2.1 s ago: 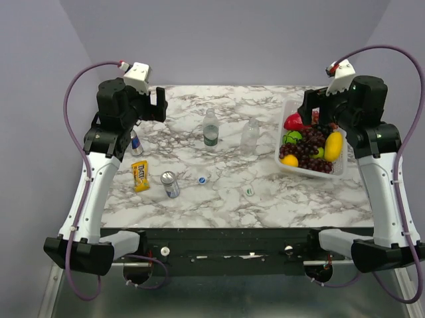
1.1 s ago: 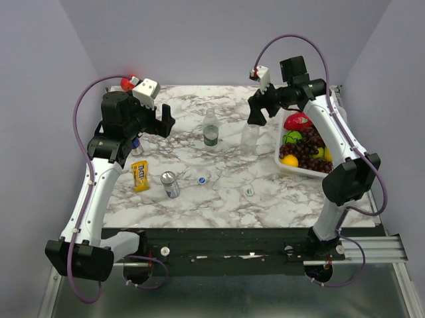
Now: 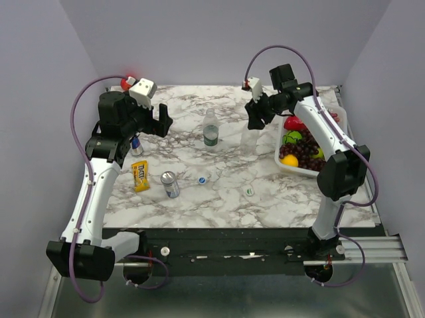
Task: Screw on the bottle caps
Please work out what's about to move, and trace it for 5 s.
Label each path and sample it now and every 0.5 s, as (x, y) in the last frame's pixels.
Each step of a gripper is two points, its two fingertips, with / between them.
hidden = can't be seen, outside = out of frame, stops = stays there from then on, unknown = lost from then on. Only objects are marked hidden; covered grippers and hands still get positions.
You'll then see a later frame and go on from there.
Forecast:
clear unlabeled plastic bottle: (250, 137) (249, 137) (245, 142) (243, 151) (242, 151) (238, 149) (212, 134) (143, 92) (114, 103) stops
robot's left gripper: (150, 110)/(172, 119) (154, 113)/(175, 123) (215, 142)/(226, 164) (230, 148)/(240, 169) (238, 150)/(245, 172) (240, 155)/(245, 171) (213, 142)/(220, 157) (144, 98)/(162, 107) (120, 112)/(137, 115) stops
robot's right gripper: (248, 128)/(254, 120) (250, 127)/(253, 122) (258, 130)/(260, 122) (256, 141)/(256, 133) (253, 144)/(253, 136) (249, 144)/(248, 136) (256, 136)/(262, 114) (225, 169)/(222, 154) (206, 179)/(203, 167) (205, 185)/(201, 173) (203, 186)/(200, 175)

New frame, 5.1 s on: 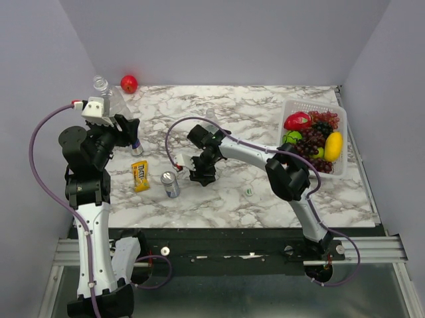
clear unlabeled plastic bottle: (114, 105) (115, 105) (116, 107) (159, 115) (205, 158) (224, 185) (227, 186) (227, 187) (227, 188) (227, 187) (225, 182)
blue and white bottle cap: hidden hidden hidden hidden (254, 158) (244, 168) hidden hidden hidden hidden hidden
robot's left gripper: (121, 116)/(138, 118) (121, 117)/(138, 119) (123, 119)/(139, 121) (156, 116)/(169, 124) (213, 170)/(216, 185) (227, 189)/(227, 204) (230, 189)/(230, 204) (228, 188)/(228, 204) (227, 189)/(228, 204) (226, 188)/(226, 203) (222, 182)/(225, 197)
robot's right gripper: (203, 186)/(200, 176) (201, 186)/(198, 177) (202, 186)/(200, 178) (216, 182)/(215, 175) (254, 167)/(254, 159) (240, 178)/(238, 169) (238, 180)/(236, 172) (238, 183)/(236, 175) (240, 186)/(237, 178) (238, 187)/(235, 179) (234, 176)/(234, 168)

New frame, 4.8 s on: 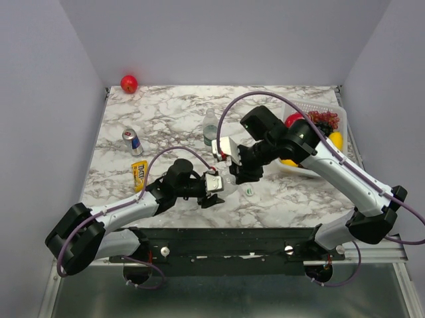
clear unlabeled plastic bottle: (226, 184) (223, 180) (220, 178) (218, 177) (221, 180) (223, 179) (221, 174) (219, 168) stops
blue and white bottle cap: hidden hidden hidden hidden (232, 169) hidden hidden (226, 150) hidden hidden hidden
robot's left gripper: (224, 185)/(225, 200) (219, 181)/(222, 195) (214, 182)/(219, 196) (216, 177)/(221, 191) (218, 182)/(221, 196) (221, 179)/(223, 194) (220, 180)/(223, 194) (218, 174)/(222, 187) (216, 177)/(220, 190) (217, 174)/(220, 188) (218, 173)/(222, 186)
robot's right gripper: (236, 182)/(235, 174) (231, 174)/(232, 167) (227, 172)/(230, 165) (222, 177)/(228, 160) (249, 178)/(250, 150) (239, 183)/(230, 156) (238, 185)/(229, 158) (250, 197)/(246, 172) (237, 178)/(233, 149) (228, 179)/(223, 152) (229, 174)/(226, 146)

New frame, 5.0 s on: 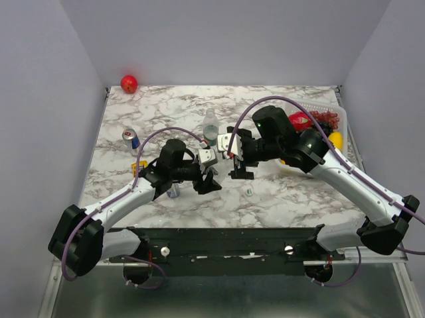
clear unlabeled plastic bottle: (220, 166) (223, 168) (227, 172) (227, 175) (228, 175) (227, 170) (225, 161) (229, 167) (232, 169) (229, 162) (225, 152)
robot's left gripper: (218, 173)/(222, 186) (220, 174)/(223, 187) (214, 175)/(214, 190) (217, 175)/(217, 190) (217, 175)/(217, 190) (214, 169)/(216, 184) (211, 161)/(217, 175) (217, 172)/(219, 187) (219, 169)/(220, 185) (216, 161)/(221, 176) (214, 156)/(222, 169)
robot's right gripper: (229, 174)/(226, 146) (241, 177)/(242, 150) (257, 177)/(253, 150) (248, 185)/(240, 164) (246, 180)/(242, 167) (241, 168)/(241, 160) (234, 142)/(239, 137) (257, 174)/(253, 153) (251, 171)/(247, 159) (243, 158)/(244, 151) (238, 144)/(241, 140)

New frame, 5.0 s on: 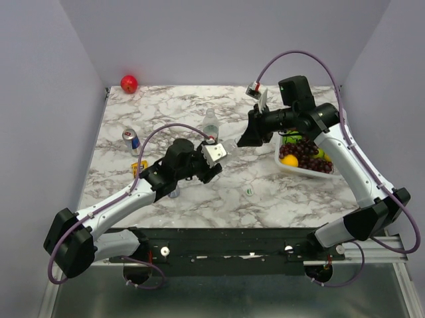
clear unlabeled plastic bottle: (225, 152) (226, 152) (228, 151) (231, 145) (242, 142) (256, 114) (259, 108) stops
blue and white bottle cap: hidden (238, 133) hidden hidden hidden hidden hidden hidden hidden hidden (262, 90)
robot's left gripper: (214, 156)/(222, 169) (221, 161)/(228, 173) (222, 163)/(229, 175) (224, 158)/(233, 169) (218, 151)/(233, 168) (212, 159)/(223, 179) (210, 160)/(221, 180) (209, 157)/(221, 176) (209, 156)/(221, 175) (209, 157)/(221, 176) (218, 132)/(217, 158)
robot's right gripper: (238, 144)/(241, 140) (232, 145)/(238, 137) (231, 138)/(235, 133) (232, 128)/(236, 126) (245, 121)/(250, 118) (257, 95)/(263, 92) (256, 92)/(261, 88) (257, 92)/(262, 89) (256, 96)/(265, 90) (256, 94)/(269, 86) (262, 72)/(277, 61)

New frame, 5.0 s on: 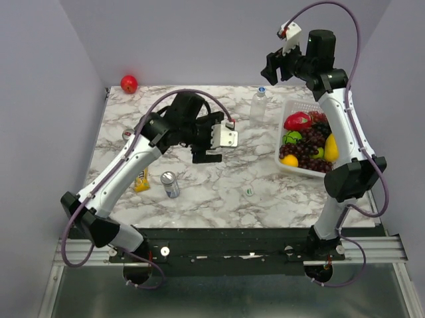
green-labeled plastic bottle: hidden hidden (211, 128) (211, 128) (210, 127) (214, 122) (214, 129) (214, 131) (212, 134) (206, 143) (202, 148)
robot's left gripper: (218, 132)/(217, 158) (213, 144)/(203, 167) (175, 146)/(188, 167) (154, 142)/(176, 150) (156, 140)/(177, 147) (178, 137)/(193, 150) (205, 134)/(216, 152) (215, 137)/(223, 152) (212, 142)/(217, 154) (203, 152)/(208, 164) (200, 157)/(206, 168)
robot's right gripper: (262, 72)/(277, 61) (247, 87)/(259, 74) (217, 104)/(224, 88) (209, 114)/(215, 100) (205, 115)/(207, 110) (211, 106)/(214, 100) (213, 115)/(215, 108) (212, 119)/(213, 112) (230, 122)/(235, 108) (256, 186)/(254, 171) (253, 196)/(248, 182)

